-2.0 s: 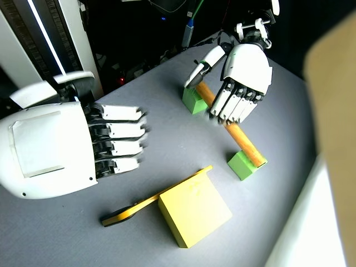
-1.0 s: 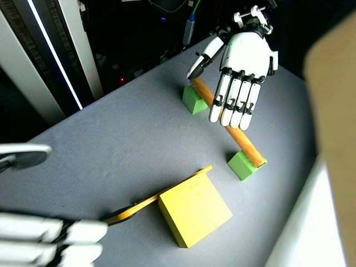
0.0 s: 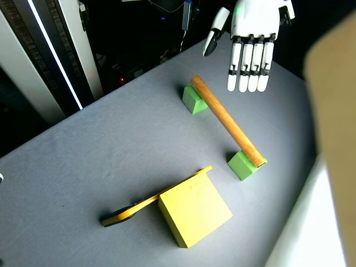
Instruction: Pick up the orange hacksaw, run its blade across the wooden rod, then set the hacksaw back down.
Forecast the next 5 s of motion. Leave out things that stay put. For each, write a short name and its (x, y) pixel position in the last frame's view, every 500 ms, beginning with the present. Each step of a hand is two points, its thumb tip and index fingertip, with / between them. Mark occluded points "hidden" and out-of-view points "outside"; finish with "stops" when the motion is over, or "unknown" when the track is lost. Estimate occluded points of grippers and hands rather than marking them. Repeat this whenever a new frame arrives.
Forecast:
orange hacksaw: (152, 199) (152, 199) (152, 199) (152, 199) (152, 199) (152, 199) (152, 199) (152, 199) (152, 199) (149, 195) (144, 189)
left white robot hand: (2, 177)/(2, 263) (39, 178)/(79, 241) (52, 187)/(95, 249) (60, 194)/(100, 254) (71, 197)/(112, 250) (84, 195)/(128, 241) (96, 197)/(140, 240) (108, 198)/(152, 239) (117, 197)/(161, 236) (123, 195)/(157, 223) (127, 193)/(146, 205)
right white robot hand: (205, 55)/(231, 90) (195, 41)/(205, 77) (189, 38)/(190, 75) (189, 40)/(189, 78) (191, 43)/(190, 81) (192, 45)/(192, 82) stops

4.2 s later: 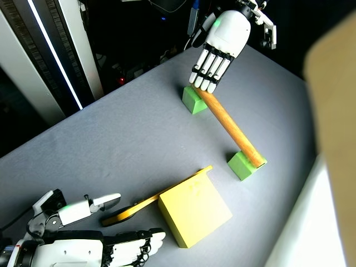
orange hacksaw: (152, 199) (147, 193) (142, 187) (139, 186) (141, 175) (145, 159) (165, 161) (186, 147) (205, 142) (216, 138) (226, 133)
left white robot hand: (120, 196)/(164, 234) (124, 194)/(153, 216) (128, 192)/(141, 198) (127, 190)/(140, 191) (128, 183)/(142, 181) (128, 170)/(145, 170) (148, 169)/(166, 170) (171, 152)/(189, 154) (192, 145)/(210, 147) (207, 138)/(223, 141) (220, 132)/(234, 134)

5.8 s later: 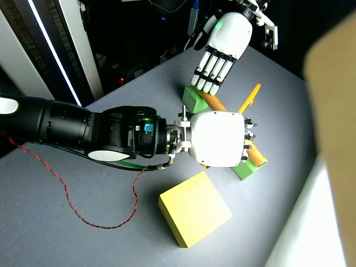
orange hacksaw: (233, 124) (228, 124) (223, 124) (219, 124) (209, 125) (193, 123) (165, 120) (137, 137) (129, 142) (126, 143) (125, 144)
left white robot hand: (228, 120)/(241, 122) (222, 122)/(235, 124) (216, 124)/(229, 126) (210, 126)/(224, 128) (199, 126)/(215, 128) (179, 124)/(197, 128) (145, 120)/(165, 126) (123, 134)/(137, 141) (116, 141)/(129, 146) (116, 133)/(136, 155) (116, 122)/(145, 165)

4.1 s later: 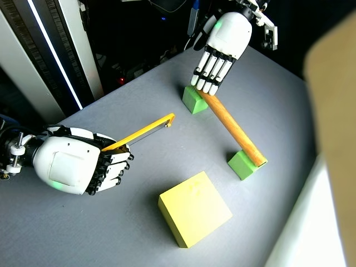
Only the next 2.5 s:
left white robot hand: (115, 141)/(128, 147) (116, 130)/(137, 157) (116, 120)/(147, 167) (119, 107)/(162, 155) (119, 93)/(157, 118) (113, 85)/(135, 86)
right white robot hand: (195, 50)/(193, 85) (196, 50)/(196, 85) (197, 50)/(199, 86) (192, 58)/(199, 97) (191, 73)/(204, 104) (198, 83)/(212, 99)

